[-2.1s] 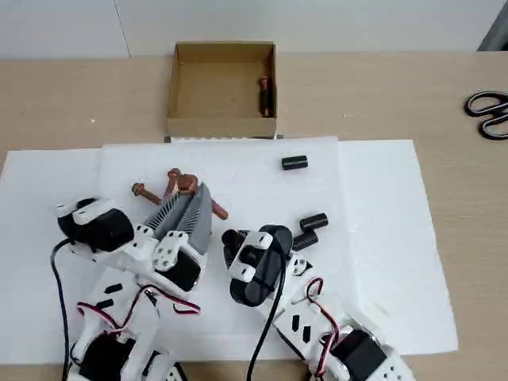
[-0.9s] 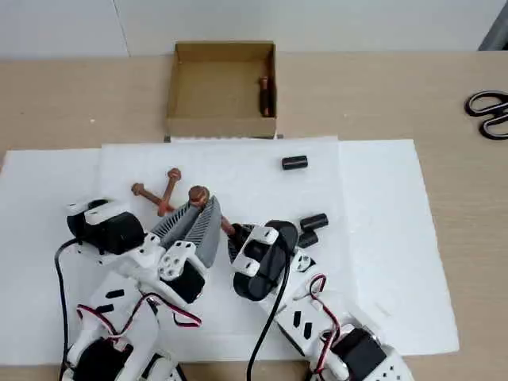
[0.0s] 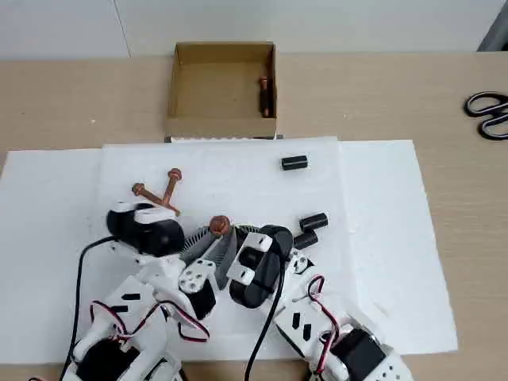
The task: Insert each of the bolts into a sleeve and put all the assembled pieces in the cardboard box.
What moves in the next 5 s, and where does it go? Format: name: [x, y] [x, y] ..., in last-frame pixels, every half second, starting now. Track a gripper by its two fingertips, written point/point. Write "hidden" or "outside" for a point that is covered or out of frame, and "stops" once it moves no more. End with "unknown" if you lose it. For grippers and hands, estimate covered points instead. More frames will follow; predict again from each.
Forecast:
copper bolt: [233, 241] [236, 248] [242, 248] [243, 246] [252, 245] [272, 230] [310, 206] hidden [267, 67] [260, 68] [250, 87]
black sleeve: hidden hidden [240, 247] [242, 246] [250, 245] [270, 231] [310, 206] hidden [267, 67] [260, 67] [250, 87]
left gripper: [215, 227]/[233, 226] [219, 233]/[237, 233] [223, 235]/[242, 235] [216, 230]/[244, 240] [202, 220]/[233, 233] [176, 214]/[185, 215] [151, 220]/[158, 222] stops
right gripper: [226, 243]/[241, 227] [225, 245]/[240, 229] [228, 246]/[244, 229] [230, 245]/[246, 230] [238, 244]/[255, 230] [258, 229]/[277, 219] [292, 190]/[314, 186] [281, 137]/[302, 131] [260, 80]/[280, 74] [250, 70]/[269, 65] [245, 75]/[269, 68]

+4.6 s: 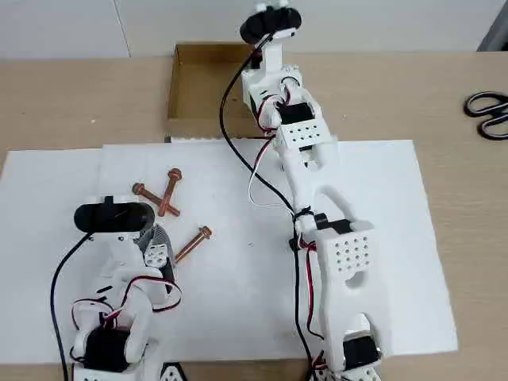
copper bolt: [259, 68] [248, 91] [239, 103] [233, 98] stops
black sleeve: [258, 67] [248, 92] [239, 105] [232, 101] stops
right gripper: [249, 71]/[268, 65] [244, 76]/[270, 69] [245, 89]/[275, 83] [261, 114]/[284, 112] [280, 147]/[290, 135] [289, 173]/[295, 151] [293, 180]/[298, 154] [294, 179]/[296, 153] [294, 178]/[295, 153] [292, 177]/[293, 155] [291, 177]/[292, 157]

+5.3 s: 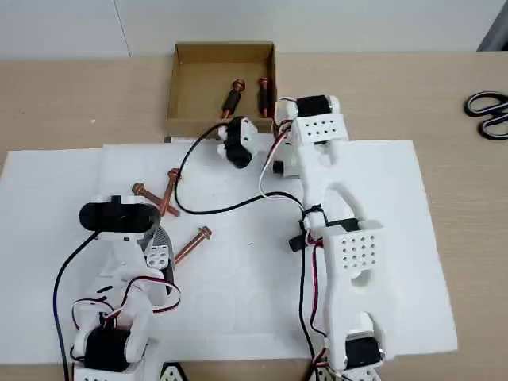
left gripper: [154, 223]/[160, 225] [154, 223]/[160, 225] [152, 222]/[158, 224] [150, 215]/[157, 216] [151, 202]/[160, 204] [152, 189]/[162, 191] [160, 193]/[170, 196] [145, 186]/[156, 190] [136, 188]/[148, 186] [132, 193]/[144, 192] [133, 211]/[147, 207]
right gripper: [290, 176]/[291, 159] [288, 179]/[289, 163] [295, 164]/[299, 149] [319, 161]/[326, 147] [352, 207]/[359, 192] [384, 253]/[393, 238] [396, 264]/[405, 249] stops

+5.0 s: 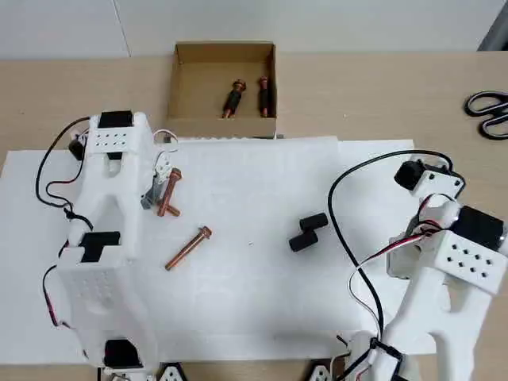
copper bolt: [233, 98] [233, 98] [233, 98] [233, 98] [233, 98] [245, 102] stops
black sleeve: [232, 101] [232, 101] [232, 101] [232, 101] [232, 101] [244, 104] stops
copper bolt: [156, 199] [169, 191] [174, 185] [174, 185] [174, 185] [174, 187] [172, 195] [158, 154] [144, 110] [134, 129] [141, 158]
black sleeve: hidden hidden hidden hidden hidden hidden hidden hidden [380, 214] [358, 228] [322, 238]
copper bolt: [169, 191] [184, 192] [190, 190] [190, 190] [190, 190] [192, 190] [189, 198] stops
left gripper: [133, 211]/[147, 207] [143, 198]/[161, 187] [141, 185]/[163, 172] [148, 181]/[165, 167] [154, 178]/[168, 163] [158, 185]/[173, 174] [157, 190]/[168, 182] [144, 150]/[156, 141] [129, 99]/[148, 95] [121, 115]/[143, 112] [128, 145]/[150, 141]
right gripper: [398, 264]/[406, 249] [398, 264]/[406, 249] [396, 264]/[405, 248] [396, 264]/[405, 248] [396, 264]/[405, 248] [396, 264]/[405, 248] [396, 264]/[405, 248] [396, 242]/[411, 233] [376, 227]/[397, 217] [348, 237]/[369, 225] [312, 246]/[331, 233]

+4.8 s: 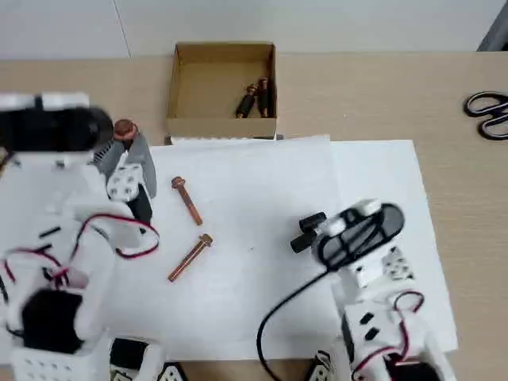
copper bolt: [129, 150] [160, 169] [190, 189] [205, 199] [220, 210] [229, 219] [236, 228] [242, 236] [249, 243] [253, 245] [255, 244]
black sleeve: [341, 238] [293, 239] [244, 239] [245, 238] [247, 237] [248, 238] [249, 239] [250, 241] stops
left gripper: [118, 135]/[140, 133] [144, 160]/[165, 154] [169, 185]/[190, 175] [185, 191]/[205, 184] [200, 198]/[220, 192] [209, 207]/[229, 202] [216, 216]/[236, 212] [222, 223]/[242, 223] [226, 225]/[247, 237] [225, 223]/[252, 241] [206, 212]/[229, 217]
right gripper: [331, 246]/[351, 233] [284, 246]/[302, 233] [237, 246]/[252, 232] [238, 246]/[254, 231] [239, 245]/[255, 230] [240, 245]/[255, 230] stops

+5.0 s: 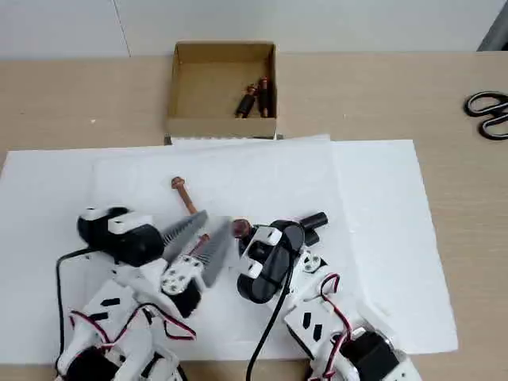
copper bolt: [255, 244] [275, 229] [275, 183] [274, 137] [270, 105] [259, 97] [248, 89] [226, 90] [204, 92] [182, 94] [182, 94]
black sleeve: [253, 242] [274, 229] [274, 182] [274, 136] [269, 105] [259, 96] [248, 87] [226, 90] [204, 92] [182, 94] [182, 94]
left gripper: [206, 212]/[229, 217] [156, 206]/[164, 206] [157, 213]/[163, 214] [157, 220]/[163, 222] [157, 225]/[163, 226] stops
right gripper: [241, 245]/[258, 228] [261, 232]/[279, 218] [262, 187]/[280, 175] [262, 141]/[281, 132] [259, 110]/[278, 102] [249, 100]/[268, 92] [239, 90]/[258, 83] [244, 105]/[266, 98] [250, 120]/[274, 114] [256, 135]/[282, 129] [273, 182]/[303, 173]

